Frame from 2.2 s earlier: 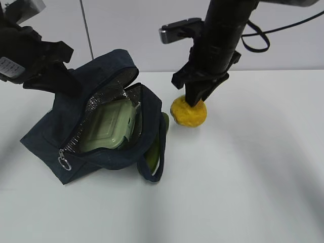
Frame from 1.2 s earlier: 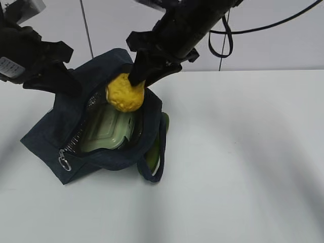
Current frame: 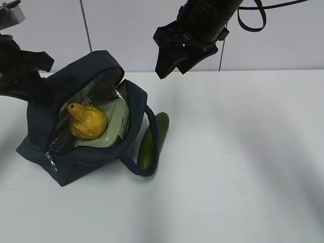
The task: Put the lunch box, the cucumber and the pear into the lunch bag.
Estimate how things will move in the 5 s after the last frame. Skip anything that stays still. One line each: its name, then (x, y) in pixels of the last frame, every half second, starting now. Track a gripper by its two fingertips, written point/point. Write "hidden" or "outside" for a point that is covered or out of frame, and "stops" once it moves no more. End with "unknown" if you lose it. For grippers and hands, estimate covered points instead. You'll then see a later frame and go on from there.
navy lunch bag: (84, 120) (62, 122) (57, 124) stops
yellow pear: (88, 121) (67, 118) (51, 121) (49, 122) stops
green cucumber: (153, 144) (153, 144) (153, 144) (153, 144) (153, 144) (153, 144) (153, 144) (158, 145) (165, 145) (165, 129) (144, 74)
pale green lunch box: (100, 126) (85, 123) hidden hidden hidden hidden hidden hidden hidden hidden hidden
robot's left gripper: (48, 102)/(48, 102) (13, 115)/(13, 115) outside outside (1, 120)/(1, 120) (4, 117)/(4, 117) stops
robot's right gripper: (161, 76)/(179, 72) (163, 92)/(183, 91) (154, 113)/(175, 114) (145, 112)/(166, 117) (150, 113)/(170, 119) (144, 123)/(164, 129) (145, 128)/(165, 133) (147, 141)/(167, 145) (156, 139)/(173, 140) (155, 127)/(172, 125) (134, 65)/(152, 66)

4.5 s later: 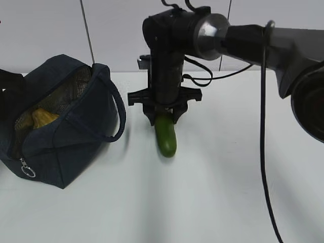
green cucumber: (165, 128) (142, 74) (98, 85) (55, 95) (58, 100) (60, 114) stops
robot's right gripper: (154, 124)/(172, 123) (133, 64)/(151, 64) (72, 52)/(94, 59) (46, 79)/(68, 86) (47, 80)/(75, 88) (61, 46)/(91, 51) (60, 43)/(88, 48) (54, 43)/(82, 47) (68, 46)/(92, 41) (73, 44)/(98, 41) (84, 61)/(108, 55)

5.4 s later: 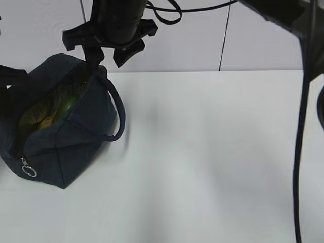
navy lunch bag: (56, 123) (56, 123) (56, 123) (56, 123) (56, 123) (57, 123) (58, 122) (72, 120) (107, 117) (131, 120) (149, 124)
yellow pear: (49, 125) (49, 125) (49, 125) (49, 125) (49, 125) (50, 125) (52, 124) (67, 122) (101, 121) (123, 126) (140, 130)
green cucumber: (59, 116) (59, 116) (59, 116) (59, 116) (59, 116) (60, 116) (62, 116) (76, 115) (104, 112) (129, 116) (149, 121)
robot's left gripper: (9, 113)/(9, 113) (10, 113)/(10, 113) (9, 113)/(10, 113) (9, 113)/(9, 113) (9, 113)/(10, 113) (10, 112)/(10, 112) (11, 112)/(11, 112) (35, 110)/(35, 110) (73, 105)/(74, 105) (92, 101)/(92, 101) (116, 111)/(116, 111)
robot's right gripper: (93, 68)/(117, 63) (115, 75)/(138, 66) (154, 108)/(173, 95) (129, 124)/(150, 118) (100, 103)/(122, 105) (81, 91)/(103, 95) (87, 100)/(93, 101) (109, 92)/(110, 92) (134, 57)/(135, 57) (172, 71)/(172, 71) (195, 87)/(196, 86)

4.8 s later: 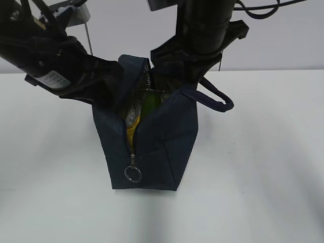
navy lunch bag: (147, 123) (154, 126) (160, 129) stops
yellow pear: (138, 130) (145, 131) (152, 132) stops
green cucumber: (147, 119) (155, 125) (161, 130) stops
robot's left gripper: (110, 103)/(110, 103) (120, 115)/(120, 115) (111, 115)/(129, 115) (89, 85)/(112, 90) (82, 80)/(105, 86) (80, 84)/(103, 90) (80, 84)/(102, 90) (81, 82)/(103, 89) (84, 82)/(104, 88) (99, 105)/(115, 112) (111, 116)/(126, 123)
robot's right gripper: (190, 80)/(191, 80) (196, 85)/(196, 85) (182, 90)/(205, 79) (193, 52)/(216, 43) (202, 7)/outside (245, 99)/(264, 87) (236, 173)/(253, 159) (239, 175)/(257, 167) (234, 186)/(249, 178) (212, 189)/(221, 178) (180, 204)/(189, 192)

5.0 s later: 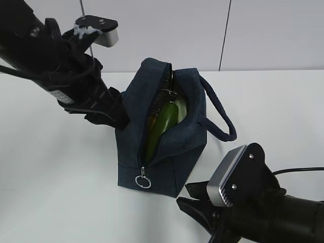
robot's left gripper: (112, 115)/(126, 123) (122, 123)/(125, 124) (126, 123)/(126, 124) (128, 123)/(128, 123) stops
robot's right gripper: (180, 204)/(188, 191) (171, 195)/(179, 183) (156, 201)/(164, 188) (151, 197)/(159, 185) (149, 194)/(156, 182) (149, 202)/(155, 189) (149, 200)/(155, 188) (145, 196)/(151, 184) (141, 191)/(147, 180) (141, 192)/(146, 183) (144, 187)/(144, 187)

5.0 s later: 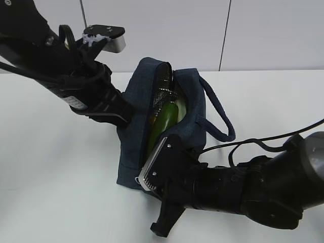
robot's left gripper: (129, 123)/(129, 123) (129, 124)/(129, 125) (129, 124)/(130, 124) (130, 124)/(130, 124) (129, 125)/(130, 125) (130, 124)/(130, 124) (132, 122)/(132, 122) (133, 124)/(133, 124) (124, 130)/(133, 133) (125, 132)/(133, 134) (129, 142)/(129, 142)
robot's right gripper: (144, 186)/(144, 186) (139, 187)/(139, 187) (142, 180)/(142, 180) (142, 163)/(142, 163) (145, 142)/(145, 142) (155, 125)/(155, 125) (158, 109)/(158, 109) (158, 124)/(158, 124) (151, 126)/(151, 126) (148, 121)/(148, 121) (148, 119)/(148, 119)

